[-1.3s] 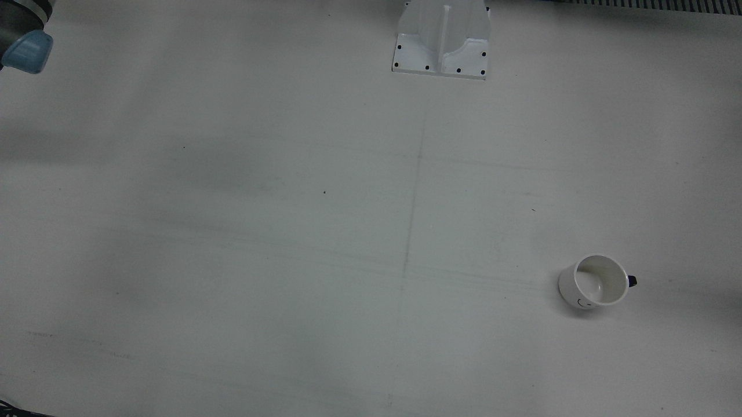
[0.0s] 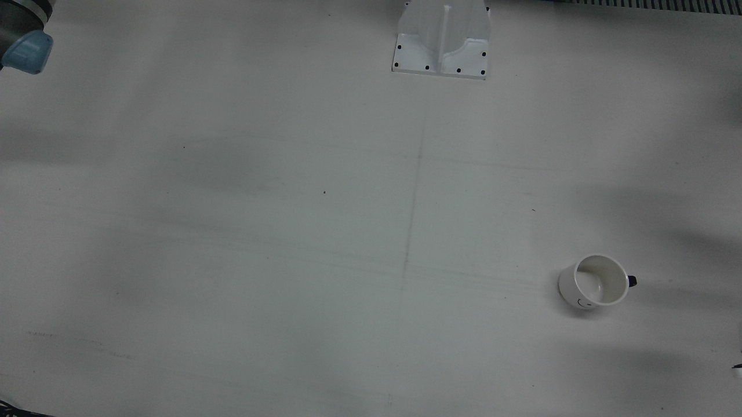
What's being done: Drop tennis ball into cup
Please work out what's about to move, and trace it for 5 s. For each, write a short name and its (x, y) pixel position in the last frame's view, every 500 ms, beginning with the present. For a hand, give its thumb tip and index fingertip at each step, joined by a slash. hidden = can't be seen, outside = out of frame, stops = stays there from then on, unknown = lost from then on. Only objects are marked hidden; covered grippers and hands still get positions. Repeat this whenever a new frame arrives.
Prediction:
yellow tennis ball: hidden (696, 275) (669, 264) (641, 253) (639, 251) (635, 250) (627, 254) (611, 267) (592, 284) stops
white five-fingered robot hand: outside (659, 255)/(628, 324) (636, 244)/(603, 312) (613, 233)/(583, 307) (611, 232)/(594, 325) (612, 227)/(601, 338) (622, 214)/(600, 338) (622, 212)/(600, 336) (617, 215)/(601, 334) outside outside

